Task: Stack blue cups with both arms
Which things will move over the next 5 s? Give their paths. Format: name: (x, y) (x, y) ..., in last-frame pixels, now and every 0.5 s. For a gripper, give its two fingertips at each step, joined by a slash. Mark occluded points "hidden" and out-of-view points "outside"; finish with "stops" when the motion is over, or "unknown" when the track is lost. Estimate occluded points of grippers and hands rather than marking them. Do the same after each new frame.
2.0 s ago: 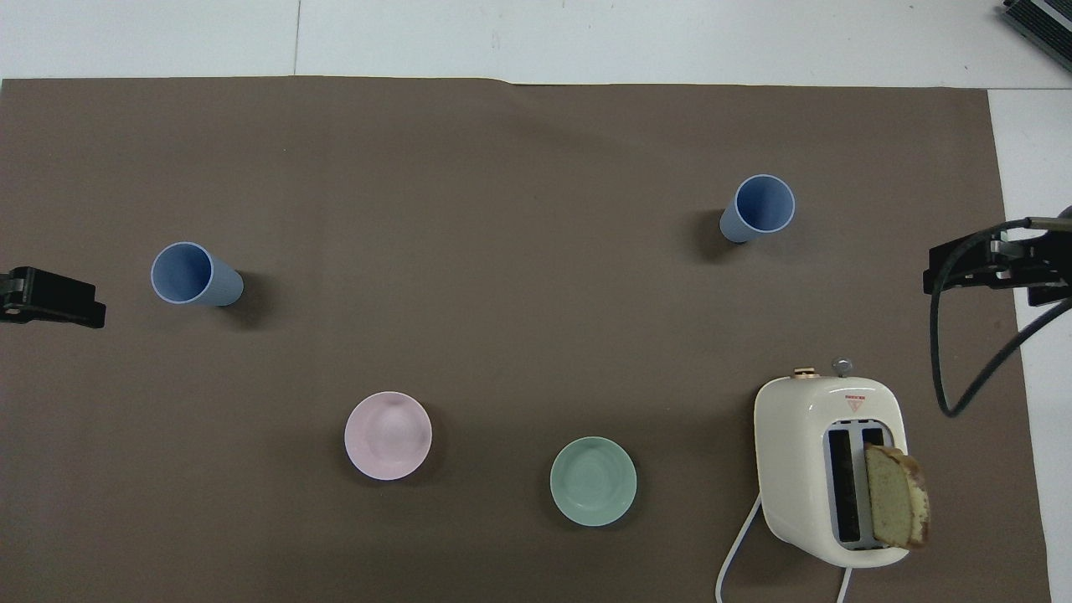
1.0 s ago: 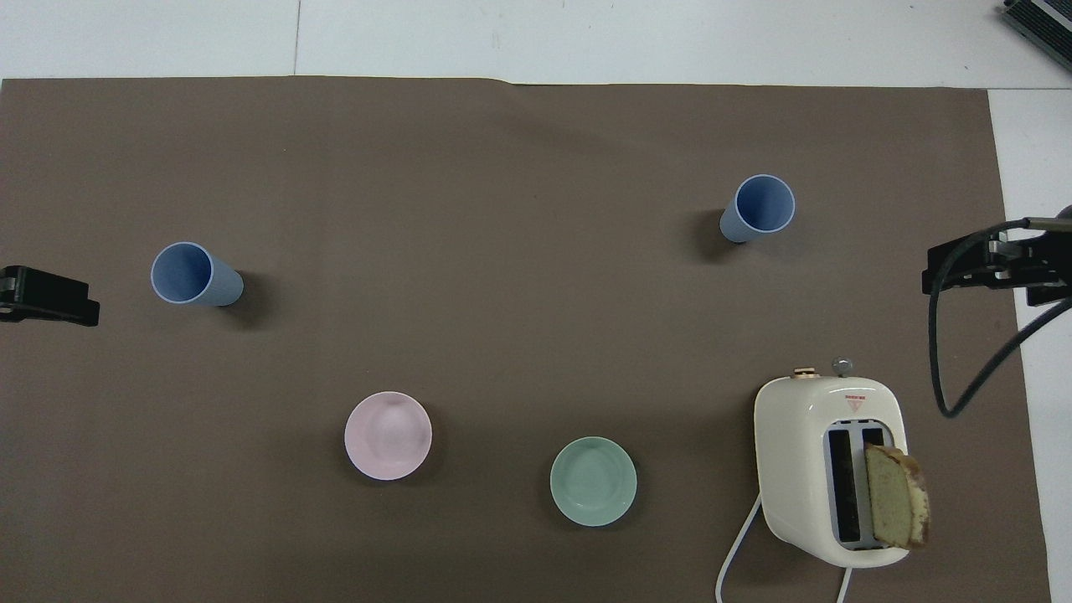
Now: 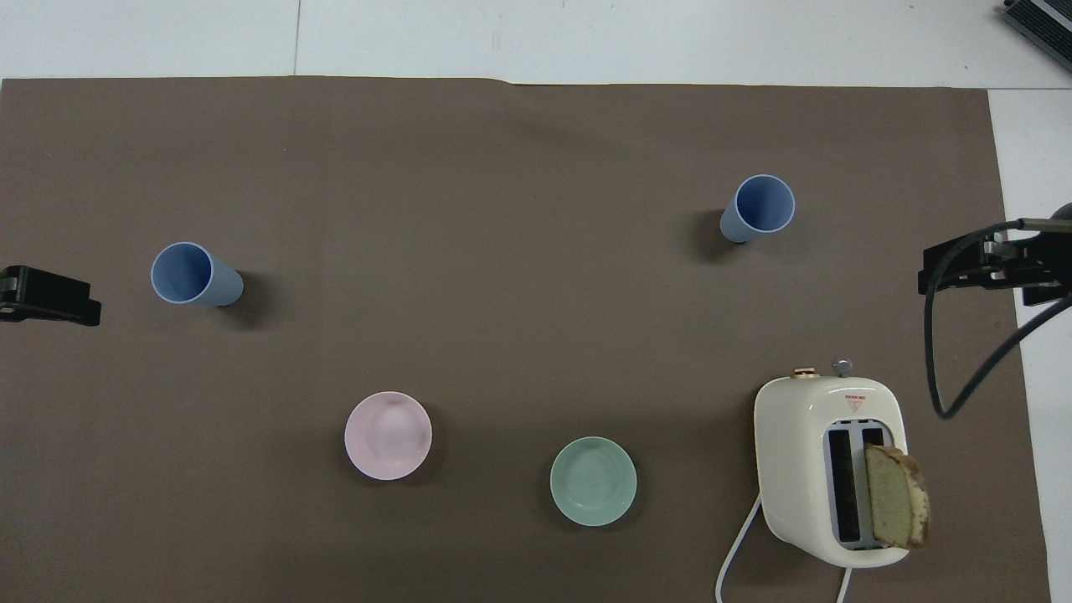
robot's left gripper: (87, 313)/outside (87, 313)/outside (87, 313)/outside (87, 313)/outside (88, 313)/outside (88, 313)/outside (88, 313)/outside (89, 313)/outside (90, 313)/outside (90, 314)/outside (111, 303)/(17, 310)

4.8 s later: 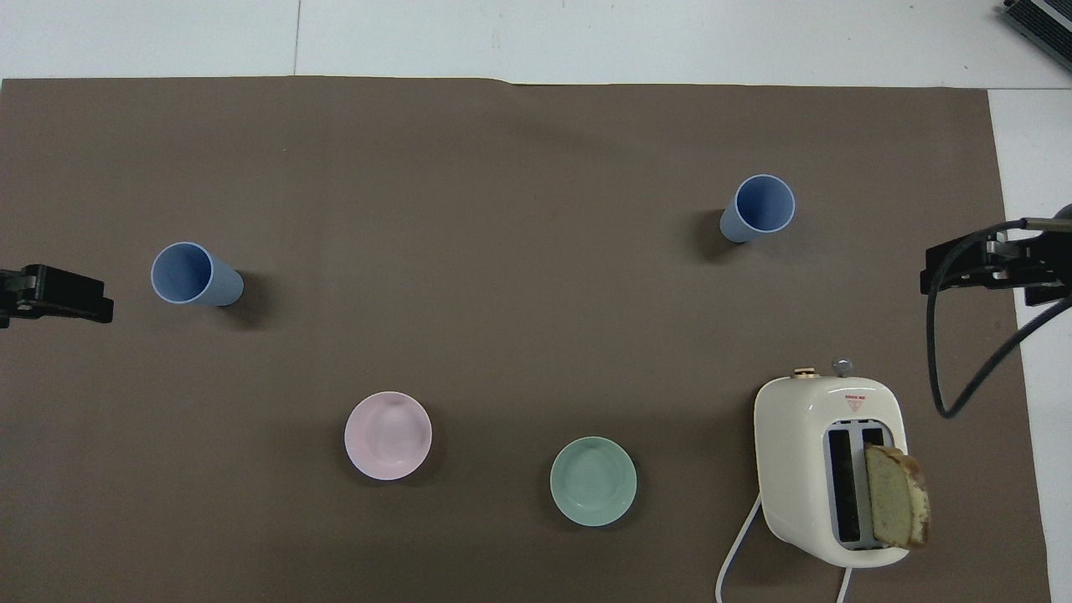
blue cup: (194, 275) (194, 275) (194, 275) (195, 275) (195, 278) (204, 271) (251, 242) (381, 250) (459, 260) (490, 271) (501, 278)
robot's left gripper: (99, 311)/(1, 317) (113, 298)/(28, 310) (144, 289)/(72, 303) (178, 286)/(115, 301) (181, 297)/(151, 305) (160, 280)/(156, 281) (225, 251)/(221, 252) (352, 264)/(349, 265) (443, 269)/(439, 270) (469, 283)/(466, 284) (485, 284)/(466, 292)

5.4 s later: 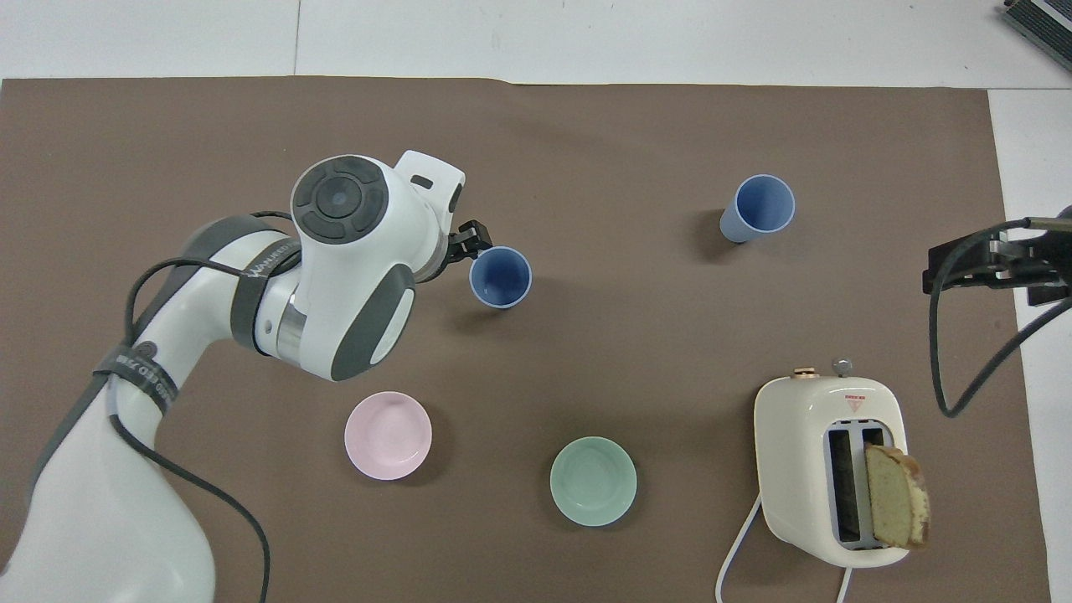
blue cup: (757, 208) (757, 208) (757, 208) (757, 208) (757, 208) (757, 208) (755, 206) (752, 203) (760, 187) (693, 188) (590, 215)
robot's left gripper: (465, 250)/(406, 274) (319, 234)/(247, 256) (195, 256)/(116, 268) (132, 276)/(49, 278) (91, 283)/outside (84, 307)/outside (90, 309)/outside (84, 310)/outside stops
robot's right gripper: (1028, 294)/(929, 283) (1028, 294)/(929, 283) (1027, 293)/(928, 282) (1024, 284)/(926, 274) (956, 225)/(872, 217) (869, 191)/(802, 186) (827, 186)/(770, 182) (787, 197)/(773, 197) (788, 185)/(785, 185) (739, 174)/(736, 174) (619, 214)/(615, 215)

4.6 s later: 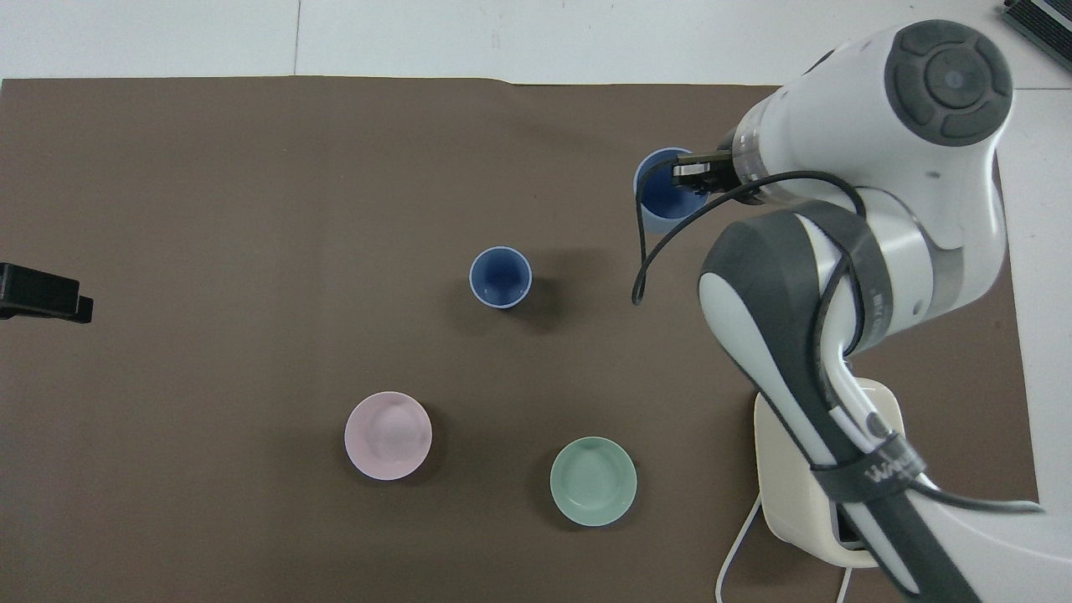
blue cup: (670, 189) (566, 223) (500, 252) (495, 265) (494, 272) (499, 277) stops
robot's right gripper: (706, 185)/(702, 185) (602, 221)/(598, 221) (536, 250)/(532, 250) (529, 263)/(525, 263) (528, 270)/(524, 270) (533, 276)/(530, 276) (532, 273)/(527, 273) (546, 268)/(515, 269) (735, 257)/(655, 246) (953, 282)/(853, 270) (978, 290)/(879, 280)

